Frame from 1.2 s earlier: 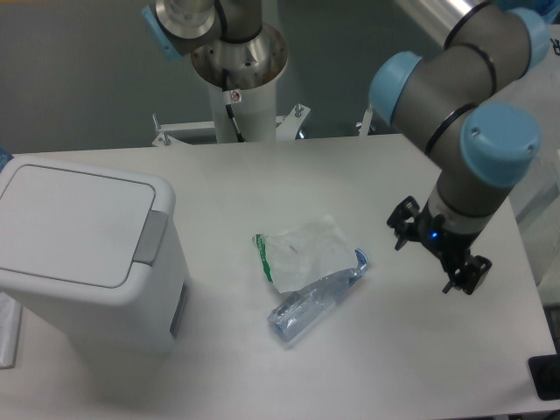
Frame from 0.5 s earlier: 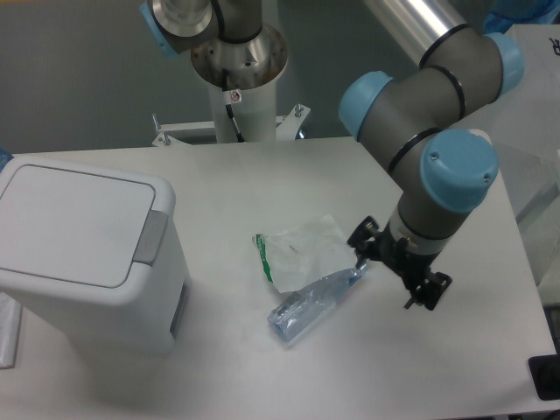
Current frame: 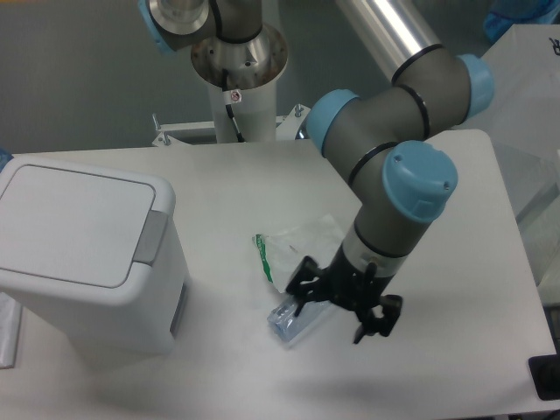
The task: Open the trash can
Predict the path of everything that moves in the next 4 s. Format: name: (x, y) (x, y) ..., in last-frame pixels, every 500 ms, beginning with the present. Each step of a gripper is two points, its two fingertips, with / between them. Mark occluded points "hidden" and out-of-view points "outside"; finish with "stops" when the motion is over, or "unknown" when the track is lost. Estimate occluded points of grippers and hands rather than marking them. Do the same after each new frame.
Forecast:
white trash can lid: (74, 225) (74, 225) (74, 225) (74, 225) (74, 225) (74, 225) (46, 207) (8, 186) (4, 188)
gripper: (355, 340)/(299, 315) (275, 352)/(220, 327) (249, 318)/(191, 290) (221, 276)/(162, 244) (215, 269)/(158, 237) (216, 274)/(159, 243) (216, 276)/(160, 246) (220, 275)/(164, 246) (261, 289)/(203, 261)

